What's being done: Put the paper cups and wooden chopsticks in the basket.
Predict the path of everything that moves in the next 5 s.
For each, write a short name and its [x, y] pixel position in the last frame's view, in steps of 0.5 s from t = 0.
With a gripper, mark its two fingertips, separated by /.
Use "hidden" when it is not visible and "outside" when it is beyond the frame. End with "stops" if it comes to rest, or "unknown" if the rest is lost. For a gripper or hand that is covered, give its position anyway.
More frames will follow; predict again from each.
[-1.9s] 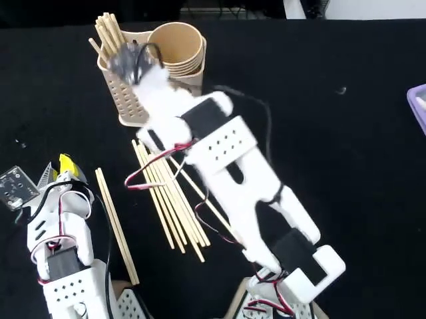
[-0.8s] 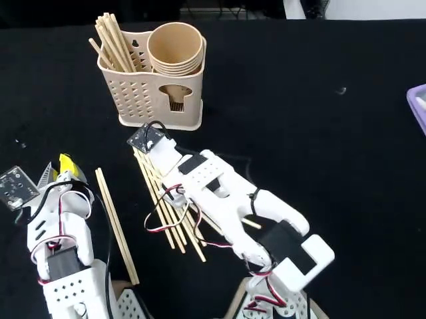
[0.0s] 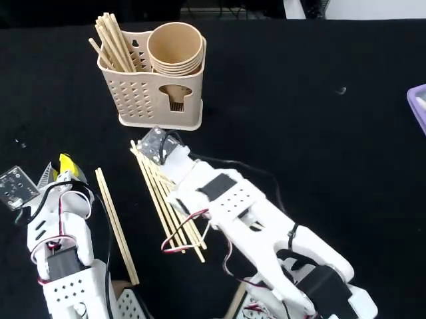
wooden chopstick: [197, 190] [223, 191] [220, 193] [171, 146] [127, 93] [111, 31] [118, 36] [123, 44] [129, 52] stops
right gripper: [189, 189]/[194, 184] [216, 191]/[222, 186] [220, 198]/[226, 193] [172, 154]/[179, 148] [128, 100]/[134, 95] [103, 28]/[110, 22] [113, 40]/[121, 35] [139, 111]/[151, 103] [166, 182]/[180, 171] [172, 199]/[185, 189] [172, 202]/[184, 193]

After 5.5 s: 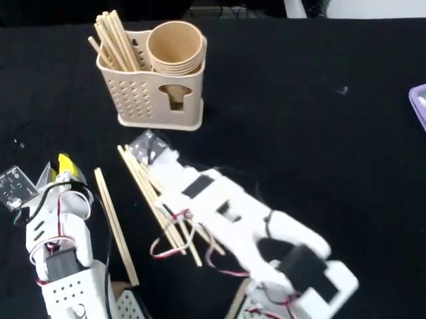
wooden chopstick: [175, 212] [181, 208] [183, 207] [183, 207] [183, 208] [183, 208] [183, 208] [183, 208] [183, 208] [182, 209] [180, 211]
wooden chopstick: [175, 201] [175, 202] [174, 202] [179, 200] [184, 199] stops
wooden chopstick: [181, 206] [183, 203] [184, 202] [187, 199] [190, 194] [191, 193] [194, 190] stops
right gripper: [172, 206]/[183, 198] [174, 207]/[183, 200] [174, 206]/[182, 199] [179, 203]/[189, 196] [184, 202]/[196, 193] [179, 204]/[191, 195] [179, 203]/[192, 194] [176, 210]/[188, 201] [176, 211]/[188, 202] [172, 207]/[182, 198] [170, 206]/[181, 197]

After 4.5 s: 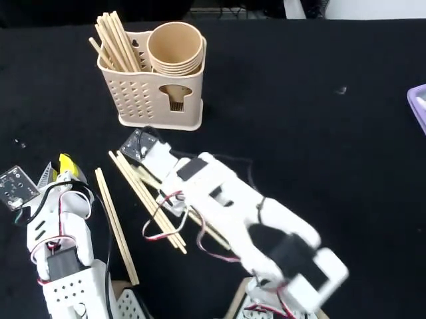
wooden chopstick: [182, 209] [180, 211] [178, 213] [176, 215] [177, 215] [178, 214] [179, 211] [163, 158] [143, 91] [124, 33] [117, 19]
wooden chopstick: [185, 204] [186, 201] [187, 198] [187, 196] [186, 198] [185, 200] [185, 201] [168, 150] [146, 88] [126, 32] [121, 18]
right gripper: [172, 207]/[182, 198] [170, 206]/[181, 197] [168, 205]/[180, 196] [166, 206]/[178, 196] [166, 212]/[178, 202] [165, 211]/[176, 202] [168, 207]/[175, 200] [155, 159]/[162, 153] [138, 101]/[146, 95] [120, 44]/[130, 39] [105, 0]/[117, 0]

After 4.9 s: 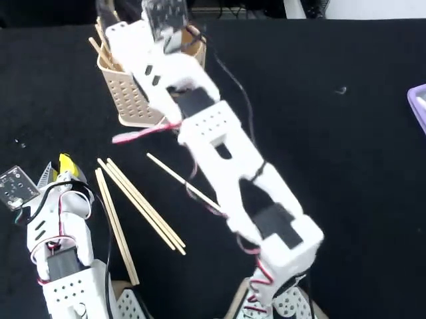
wooden chopstick: [114, 13] [128, 43] [130, 50] [132, 54] stops
wooden chopstick: [117, 12] [138, 43] [137, 49] [136, 53] stops
wooden chopstick: [194, 190] [194, 190] [194, 190] [194, 190] [194, 191] [199, 187] [204, 183] [158, 103] [122, 30] [122, 40] [125, 52]
right gripper: [103, 0]/[113, 0] [113, 0]/[132, 0] [141, 93]/[158, 87] [160, 157]/[175, 147] [164, 174]/[177, 166] [170, 172]/[179, 166] [176, 169]/[182, 165] [143, 84]/[150, 79] [112, 0]/[120, 0] [107, 0]/[122, 0] [116, 66]/[135, 61]

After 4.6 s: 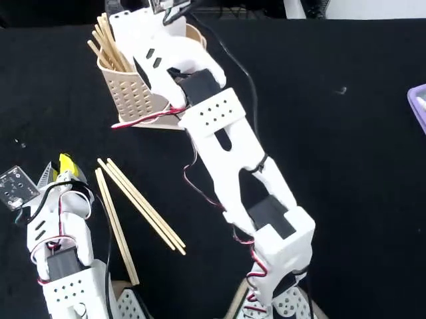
wooden chopstick: [146, 209] [146, 209] [146, 209] [146, 209] [146, 210] [146, 209] [140, 168] [114, 101] [124, 41] [119, 30] [130, 39]
wooden chopstick: [146, 203] [146, 203] [146, 203] [146, 203] [146, 205] [149, 205] [143, 164] [117, 98] [127, 38] [122, 28] [132, 37]
right gripper: [106, 0]/[126, 0] [119, 82]/[137, 76] [131, 164]/[147, 153] [142, 228]/[156, 213] [145, 223]/[157, 211] [150, 216]/[156, 209] [145, 179]/[152, 172] [120, 119]/[129, 111] [119, 42]/[129, 36] [108, 12]/[118, 6] [121, 25]/[134, 17]

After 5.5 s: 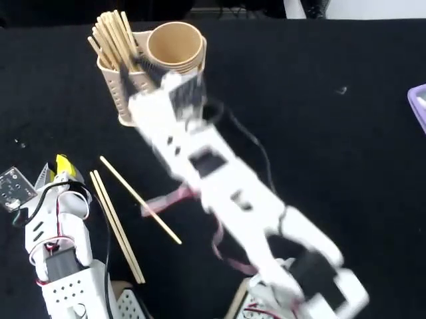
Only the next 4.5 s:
wooden chopstick: [140, 200] [140, 200] [140, 200] [140, 188] [138, 158] [136, 129] [129, 79] [121, 32] [126, 44] [130, 58]
right gripper: [122, 62]/[134, 55] [137, 180]/[151, 170] [141, 207]/[155, 197] [136, 196]/[149, 188] [137, 169]/[148, 161] [137, 142]/[147, 135] [128, 88]/[137, 82] [113, 27]/[125, 20] [120, 53]/[137, 42] [132, 101]/[152, 90]

